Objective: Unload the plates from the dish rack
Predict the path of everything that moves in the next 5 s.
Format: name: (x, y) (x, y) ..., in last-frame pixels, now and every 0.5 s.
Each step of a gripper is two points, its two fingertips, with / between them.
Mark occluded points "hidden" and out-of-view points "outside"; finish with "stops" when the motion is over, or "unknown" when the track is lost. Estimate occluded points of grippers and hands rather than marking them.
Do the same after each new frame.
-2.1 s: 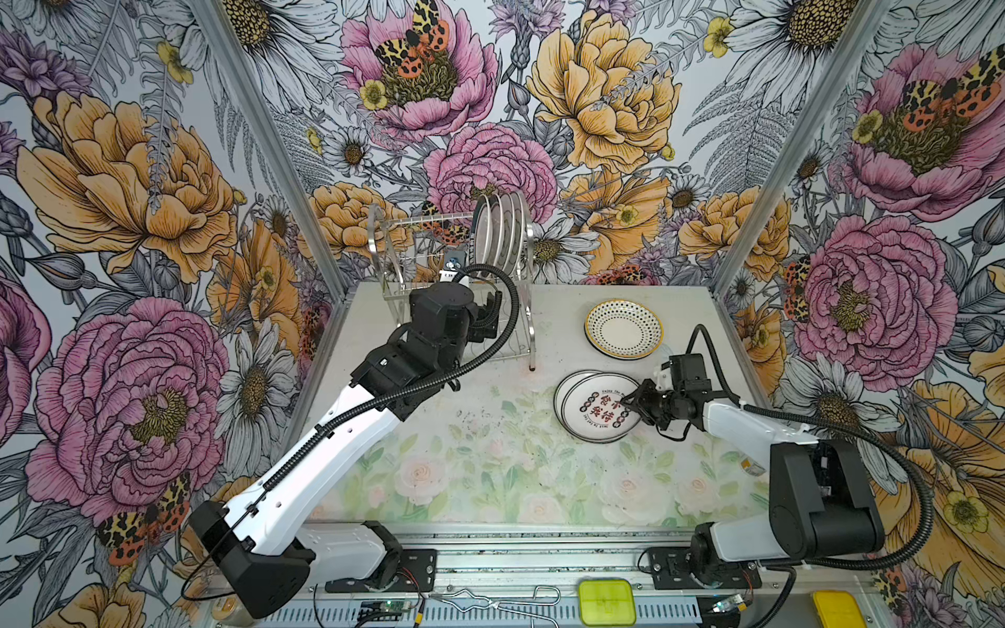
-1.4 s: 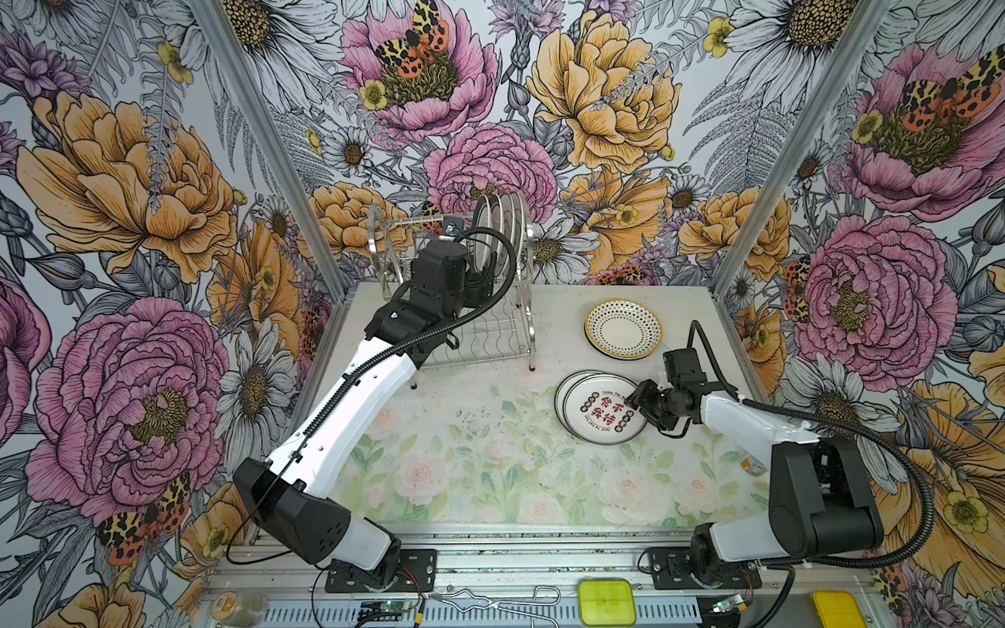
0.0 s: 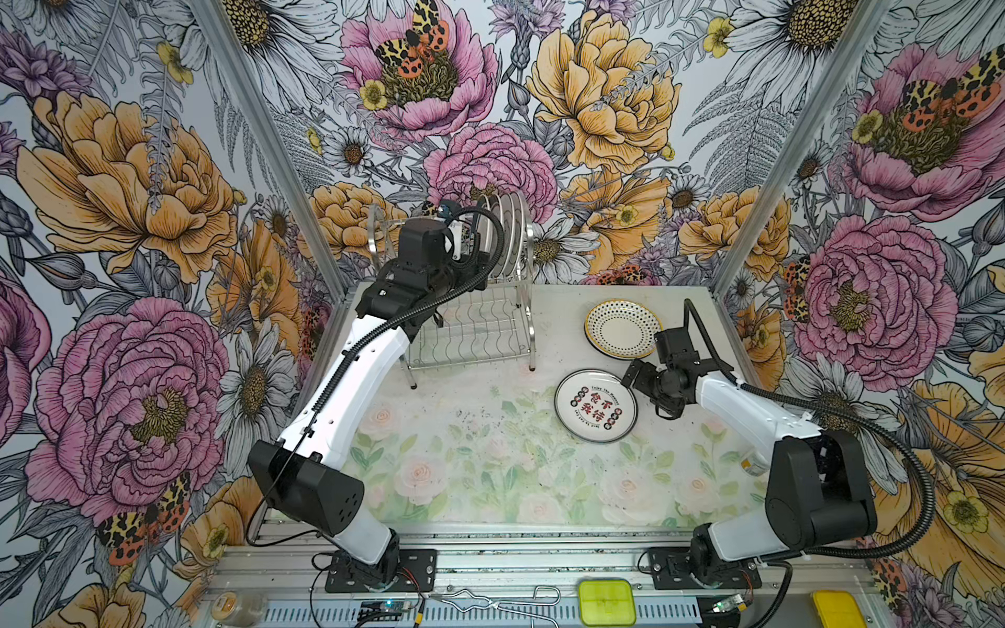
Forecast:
green-rimmed white plate: (482, 235) (482, 235) (482, 235) (482, 235) (481, 233) (479, 227) (477, 213) (501, 222) (565, 313) (588, 358) (598, 362)
robot's left gripper: (446, 250)/(488, 257) (460, 253)/(492, 261) (467, 250)/(490, 257) (476, 251)/(490, 256) (478, 252)/(483, 254) (478, 254)/(482, 256) (469, 236)/(473, 238) (488, 246)/(493, 249) (573, 359)/(576, 362) (577, 374)/(579, 378) (587, 381)/(588, 385)
robot's right gripper: (626, 380)/(660, 402) (634, 375)/(668, 397) (639, 370)/(672, 393) (639, 369)/(673, 392) (640, 369)/(673, 392) (640, 368)/(673, 391) (640, 366)/(673, 390) (640, 364)/(671, 387) (653, 331)/(674, 355) (657, 339)/(668, 361) (638, 343)/(648, 361)

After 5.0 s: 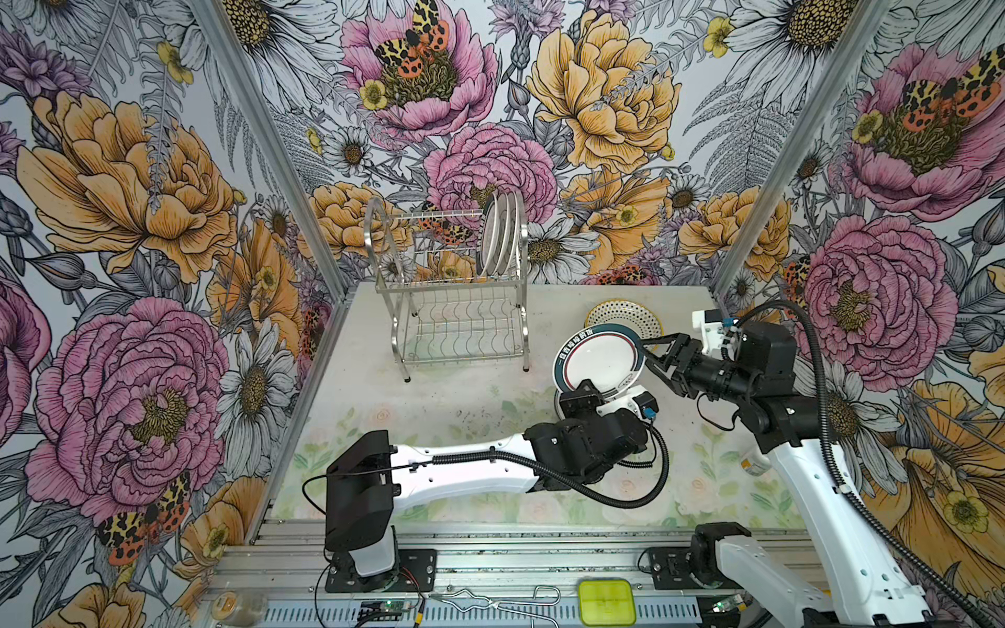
green-rimmed white plate: (598, 363) (601, 360) (600, 363) (610, 352) (615, 372) (605, 390) (603, 389) (602, 390) (598, 394) stops
robot's left gripper: (587, 381)/(588, 384) (590, 377)/(591, 381) (588, 373)/(590, 384) (574, 354)/(590, 389) (495, 305)/(533, 331) (457, 281)/(501, 295) (446, 273)/(491, 282) stops
robot's right gripper: (636, 344)/(646, 362) (623, 352)/(627, 359) (625, 364)/(626, 366) (636, 355)/(637, 357) (637, 373)/(639, 374) (626, 390)/(628, 392) (623, 387)/(624, 388) (621, 388)/(626, 393) (616, 393)/(630, 405) (613, 397)/(632, 410) (610, 392)/(645, 410)

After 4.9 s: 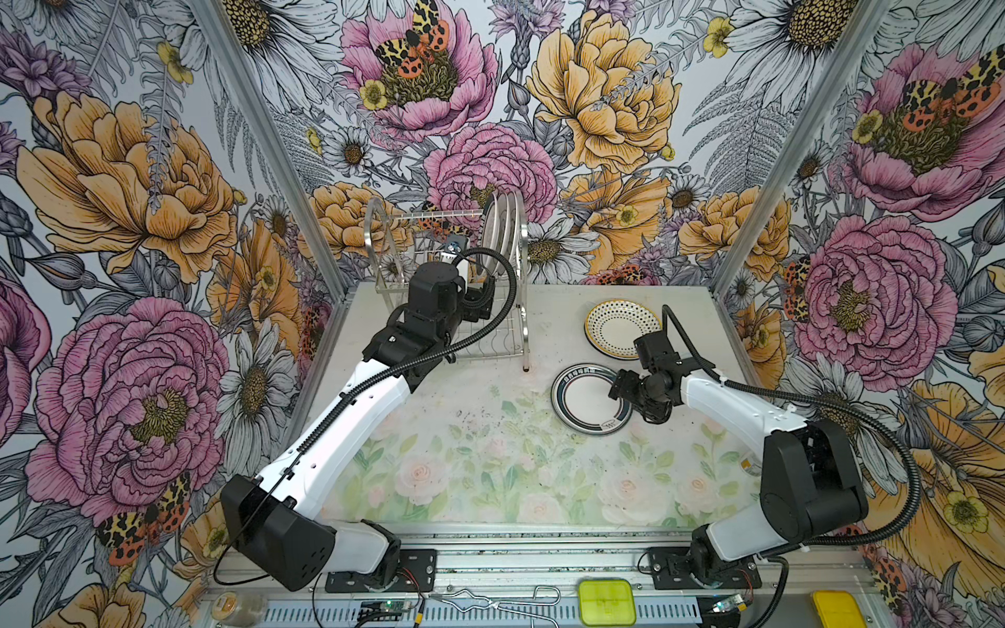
green-rimmed white plate: (492, 234) (492, 234) (492, 234) (492, 234) (492, 234) (492, 234) (477, 216) (463, 198) (509, 210) (550, 323) (578, 364)
robot's left gripper: (440, 270)/(487, 280) (452, 250)/(498, 265) (452, 241)/(495, 255) (459, 239)/(495, 252) (469, 244)/(491, 252) (471, 246)/(483, 251) (478, 248)/(482, 249) (468, 234)/(471, 235) (500, 257)/(504, 259) (541, 354)/(544, 357) (568, 389)/(570, 393)
robot's right gripper: (611, 394)/(641, 411) (611, 375)/(646, 394) (620, 365)/(655, 384) (630, 360)/(665, 381) (630, 360)/(665, 381) (631, 360)/(666, 381) (633, 359)/(667, 380) (633, 359)/(668, 381) (639, 352)/(673, 374) (651, 355)/(678, 378) (647, 344)/(661, 367)

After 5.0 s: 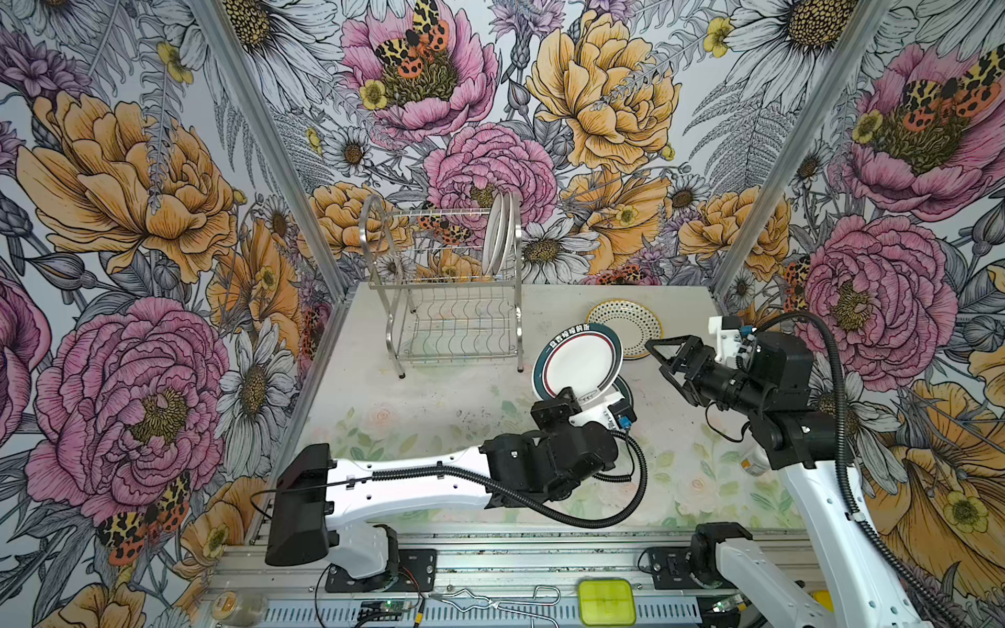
green-rimmed white plate: (578, 364) (588, 363) (594, 353) (596, 354) (598, 352) (603, 354) (606, 375) (603, 386) (598, 394) stops
robot's left gripper: (568, 389)/(570, 393) (578, 385)/(579, 388) (585, 375)/(586, 378) (587, 376)/(588, 379) (586, 367)/(592, 386) (547, 330)/(577, 367) (450, 285)/(504, 296) (428, 283)/(478, 283) (430, 285)/(479, 285) stops
robot's right gripper: (647, 344)/(661, 367) (622, 346)/(634, 364) (616, 355)/(624, 365) (614, 355)/(618, 360) (617, 362)/(618, 363) (625, 360)/(626, 362) (624, 381)/(626, 382) (621, 391)/(623, 392) (612, 396)/(617, 400) (610, 407)/(626, 422) (605, 403)/(627, 417)

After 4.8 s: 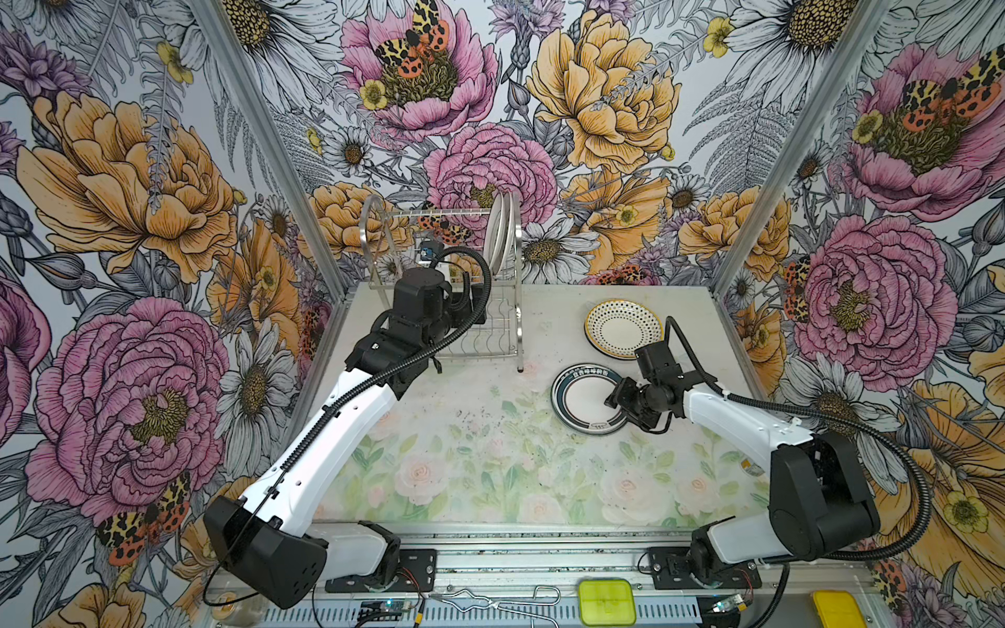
robot's left gripper: (435, 287)/(482, 288) (437, 289)/(484, 291) (437, 289)/(484, 291) (451, 274)/(496, 281) (452, 268)/(492, 277) (458, 261)/(493, 272) (461, 255)/(492, 265) (466, 254)/(495, 264) (472, 253)/(496, 262) (477, 250)/(492, 256) (481, 250)/(490, 253)

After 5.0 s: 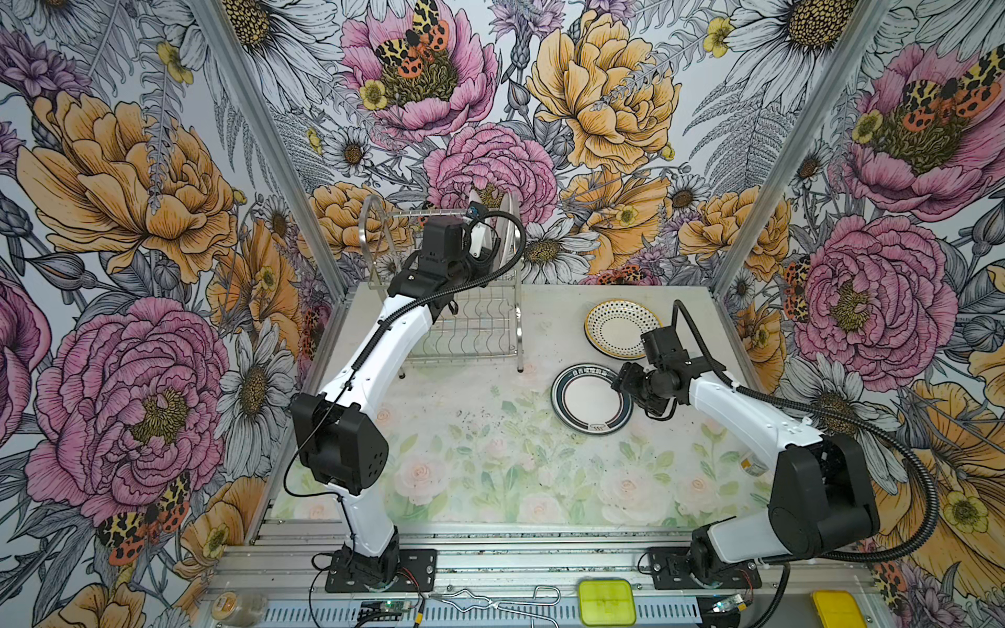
white plate with thin black rim: (495, 234) (490, 228) (479, 217) (482, 208) (521, 259) (559, 333) (571, 358) (576, 358) (584, 361) (589, 366) (593, 372)
robot's left gripper: (481, 250)/(490, 253) (486, 252)/(489, 253) (484, 249)/(488, 250) (479, 243)/(482, 245) (514, 286)/(518, 289) (552, 382)/(554, 386) (564, 392)/(565, 395) (565, 380)/(567, 382) (574, 383)/(575, 386) (570, 369)/(582, 391) (531, 352)/(557, 381)
robot's right gripper: (614, 385)/(639, 402) (615, 386)/(640, 403) (616, 386)/(640, 402) (616, 384)/(640, 401) (629, 337)/(650, 353) (653, 338)/(667, 357) (627, 338)/(636, 357) (598, 349)/(608, 364) (605, 366)/(607, 368) (610, 358)/(611, 360) (613, 360)/(614, 362)

